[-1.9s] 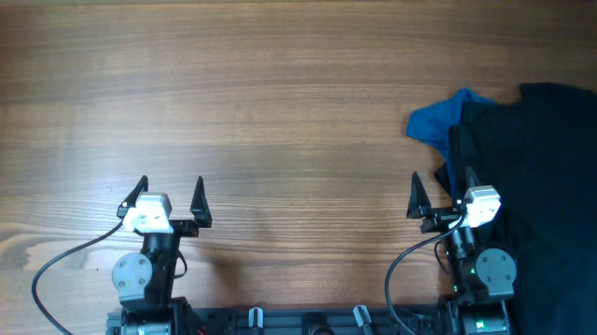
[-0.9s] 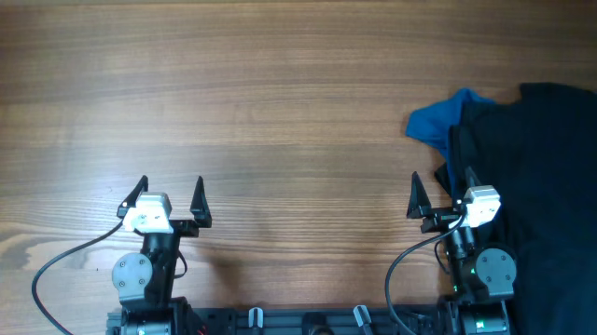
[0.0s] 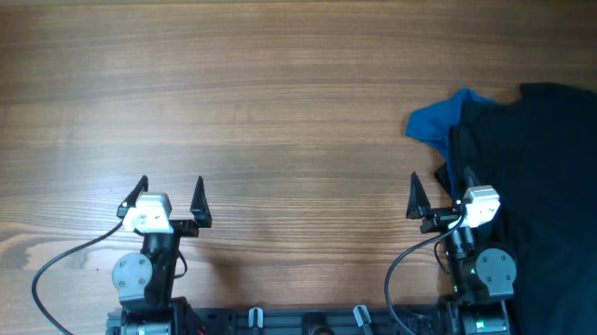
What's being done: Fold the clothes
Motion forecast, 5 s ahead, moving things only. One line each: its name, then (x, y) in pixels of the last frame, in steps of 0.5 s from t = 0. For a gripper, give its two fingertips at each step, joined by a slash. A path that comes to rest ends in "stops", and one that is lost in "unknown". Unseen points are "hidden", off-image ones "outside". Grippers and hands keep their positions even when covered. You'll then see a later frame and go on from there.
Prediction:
black t-shirt: (541, 200) (541, 200) (541, 200) (541, 200) (541, 200) (541, 200) (547, 186) (486, 170) (347, 178) stops
robot's left gripper: (145, 177)/(196, 177) (143, 168)/(196, 172) (109, 128)/(168, 122) (126, 129)/(179, 122) (128, 131)/(181, 124) (128, 132)/(181, 124) (130, 141)/(183, 133) (127, 144)/(178, 131) (34, 156)/(94, 121) (146, 121)/(192, 107) (232, 117)/(260, 117)
robot's right gripper: (414, 177)/(464, 170) (404, 180)/(448, 166) (408, 125)/(454, 128) (415, 97)/(463, 106) (445, 127)/(480, 146) (465, 131)/(465, 131) (481, 107)/(481, 107) outside (226, 110)/(265, 88) (347, 51)/(394, 48) (353, 64)/(398, 64)

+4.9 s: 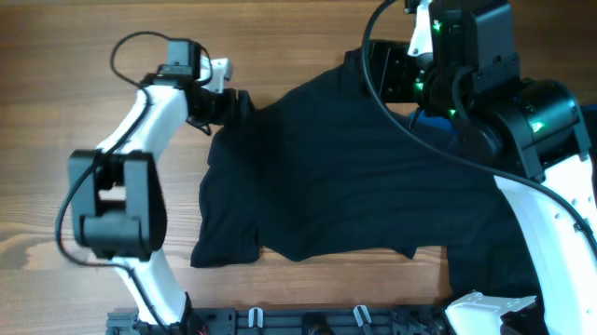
black t-shirt: (349, 178) (349, 178) (349, 178) (349, 177) (349, 176) (275, 159) (223, 147) (222, 147) (224, 146) (234, 139) (249, 121)
robot's left gripper: (224, 113)/(255, 112) (223, 116)/(224, 116) (108, 129)/(115, 124) (207, 91)/(243, 97) (249, 110)/(257, 112) (169, 98)/(169, 98) (91, 105)/(116, 91) (127, 127)/(146, 117) (146, 158)/(166, 149) (174, 203)/(191, 194) (176, 208)/(194, 199)
robot's right gripper: (352, 64)/(398, 64) (353, 70)/(398, 70) (345, 77)/(386, 79) (345, 79)/(388, 82) (345, 81)/(388, 84) (346, 81)/(390, 84) (362, 75)/(400, 79) (363, 91)/(393, 94) (354, 95)/(369, 96) (382, 13)/(386, 13) (389, 78)/(412, 86)

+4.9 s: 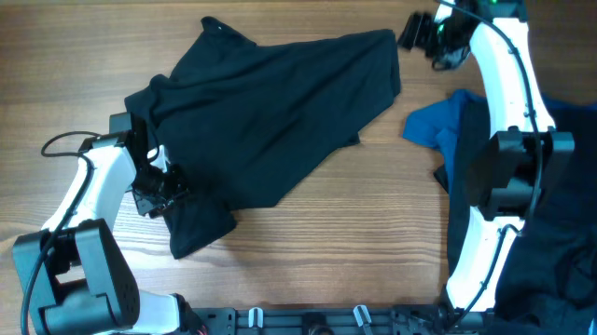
robot's right gripper: (395, 54)/(425, 64) (361, 137)/(380, 141) (352, 146)/(360, 149) (379, 142)/(388, 145) (376, 137)/(376, 138) (371, 154)/(371, 154) (363, 160)/(363, 161) (359, 161)/(360, 161) (345, 156)/(345, 156) stops

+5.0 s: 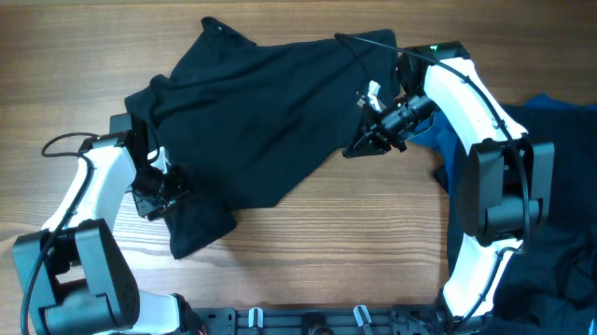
black t-shirt: (249, 121) (249, 121) (249, 121) (250, 122) (254, 125) (254, 125) (254, 125) (254, 125) (256, 125) (263, 131) (270, 144)
robot's left gripper: (174, 211)/(196, 200) (172, 213)/(197, 200) (165, 196)/(193, 181) (165, 196)/(193, 182) (165, 194)/(193, 180) (164, 193)/(193, 178) (164, 193)/(193, 178) (164, 193)/(193, 179) (165, 195)/(193, 180) (164, 196)/(192, 182) (151, 199)/(185, 184)
robot's right gripper: (344, 155)/(344, 155) (357, 126)/(375, 132) (353, 144)/(363, 147) (356, 145)/(357, 145) (395, 165)/(395, 165) (364, 147)/(380, 151) (349, 155)/(355, 158) (340, 160)/(362, 166) (358, 155)/(361, 155) (395, 187)/(396, 187) (391, 204)/(429, 210)

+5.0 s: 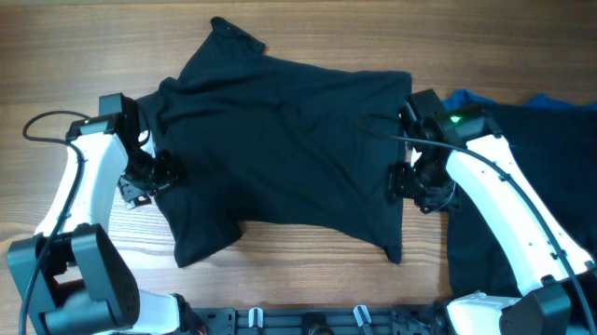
black t-shirt: (270, 144) (270, 144) (270, 144) (269, 145) (266, 149) (231, 171) (232, 171) (239, 168) (271, 150) (285, 142) (285, 142)
robot's left gripper: (151, 199)/(185, 184) (150, 212)/(175, 191) (114, 237)/(114, 237) (136, 215)/(149, 194) (161, 200)/(162, 199) (96, 238)/(102, 230) (61, 223)/(78, 196) (88, 194)/(108, 174) (95, 182)/(118, 162) (142, 206)/(164, 189) (144, 144)/(167, 132)
robot's right gripper: (391, 204)/(429, 210) (380, 173)/(417, 179) (376, 158)/(411, 165) (373, 151)/(409, 159) (374, 152)/(410, 159) (374, 146)/(406, 153) (361, 117)/(387, 124) (368, 109)/(369, 109) (416, 57)/(432, 66) (406, 85)/(434, 98) (372, 113)/(399, 119)

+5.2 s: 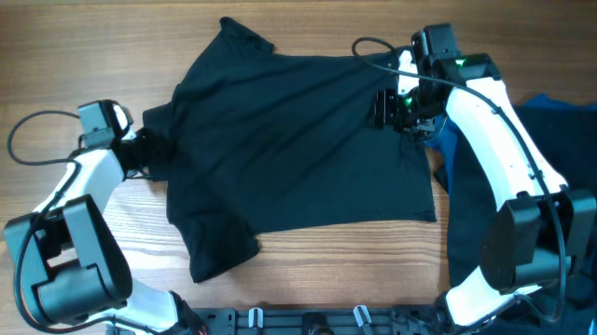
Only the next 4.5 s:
black t-shirt: (285, 142) (285, 142) (285, 142) (285, 142) (274, 147) (261, 153) (258, 158) (257, 156) (256, 163) (252, 168)
robot's left gripper: (142, 156)/(162, 143) (140, 143)/(153, 134) (110, 126)/(110, 126) (141, 142)/(160, 132) (143, 147)/(168, 136) (135, 143)/(135, 143) (81, 152)/(102, 133) (137, 178)/(158, 162) (169, 219)/(170, 219) (127, 258)/(145, 241)
robot's right gripper: (366, 124)/(394, 128) (366, 157)/(393, 162) (373, 168)/(401, 173) (402, 207)/(423, 217) (402, 209)/(404, 210) (402, 216)/(404, 217) (396, 216)/(413, 223) (396, 146)/(422, 156) (394, 134)/(421, 144) (383, 82)/(403, 89)

